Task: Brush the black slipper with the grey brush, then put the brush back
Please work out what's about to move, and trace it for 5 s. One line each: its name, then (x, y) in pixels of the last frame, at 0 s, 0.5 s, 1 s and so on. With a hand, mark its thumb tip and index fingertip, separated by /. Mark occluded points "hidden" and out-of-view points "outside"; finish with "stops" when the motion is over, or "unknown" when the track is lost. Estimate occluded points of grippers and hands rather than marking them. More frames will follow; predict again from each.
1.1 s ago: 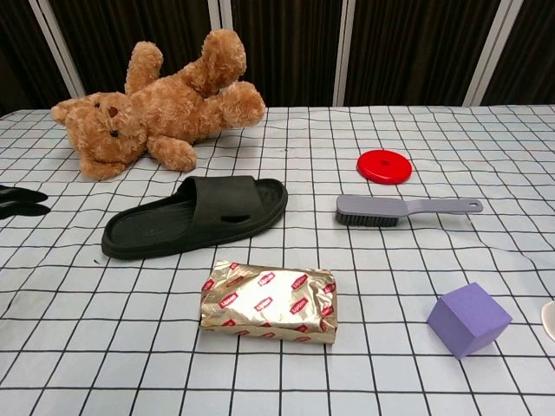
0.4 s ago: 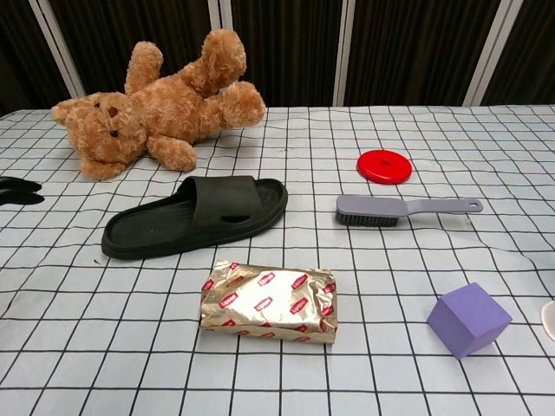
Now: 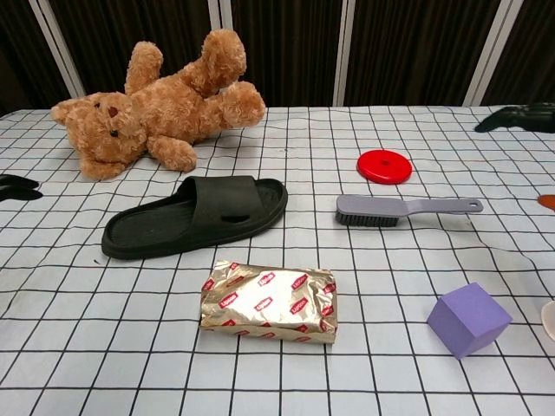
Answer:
grey brush: (402, 209) (402, 209) (402, 209) (402, 209) (401, 209) (396, 208) (388, 201) (342, 198) (242, 188) (215, 186) (225, 186)
left hand: (0, 289)/(43, 195) (0, 290)/(42, 197) (0, 291)/(39, 198) (0, 291)/(39, 199) (0, 292)/(39, 200) (0, 294)/(42, 202) (0, 302)/(64, 211) (94, 314)/(170, 229) (98, 312)/(161, 237) (95, 308)/(153, 234) (103, 309)/(156, 233)
right hand: (537, 199)/(474, 130) (422, 205)/(381, 161) (395, 219)/(361, 185) (380, 220)/(351, 191) (374, 222)/(352, 199) (368, 220)/(351, 200) (358, 211)/(343, 190) (307, 207)/(291, 183) (205, 197)/(191, 172) (177, 188)/(170, 166) (189, 187)/(183, 166)

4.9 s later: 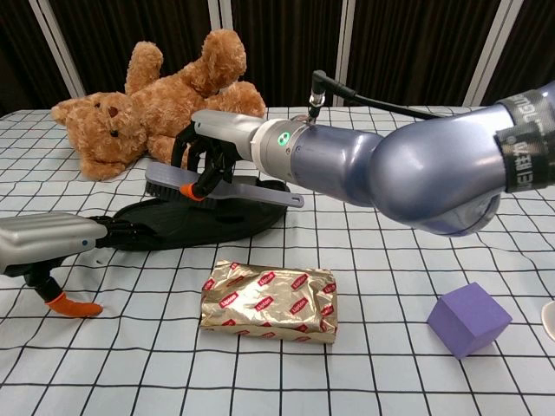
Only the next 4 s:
grey brush: (217, 188) (260, 178) (283, 181) (243, 191) (262, 197) (299, 190) (341, 174) (414, 181) (440, 209)
black slipper: (199, 214) (201, 213) (200, 214) (214, 218) (212, 218) (203, 220) stops
left hand: (102, 309)/(156, 233) (105, 309)/(158, 233) (105, 309)/(157, 235) (116, 303)/(170, 237) (112, 305)/(167, 238) (101, 313)/(156, 243) (78, 327)/(144, 226) (2, 297)/(70, 179) (0, 299)/(65, 199)
right hand: (179, 189)/(174, 168) (225, 178)/(219, 157) (249, 183)/(242, 162) (212, 202)/(206, 180) (223, 205)/(219, 176) (262, 197)/(258, 169) (302, 179)/(296, 151) (374, 189)/(362, 159) (406, 219)/(373, 178)

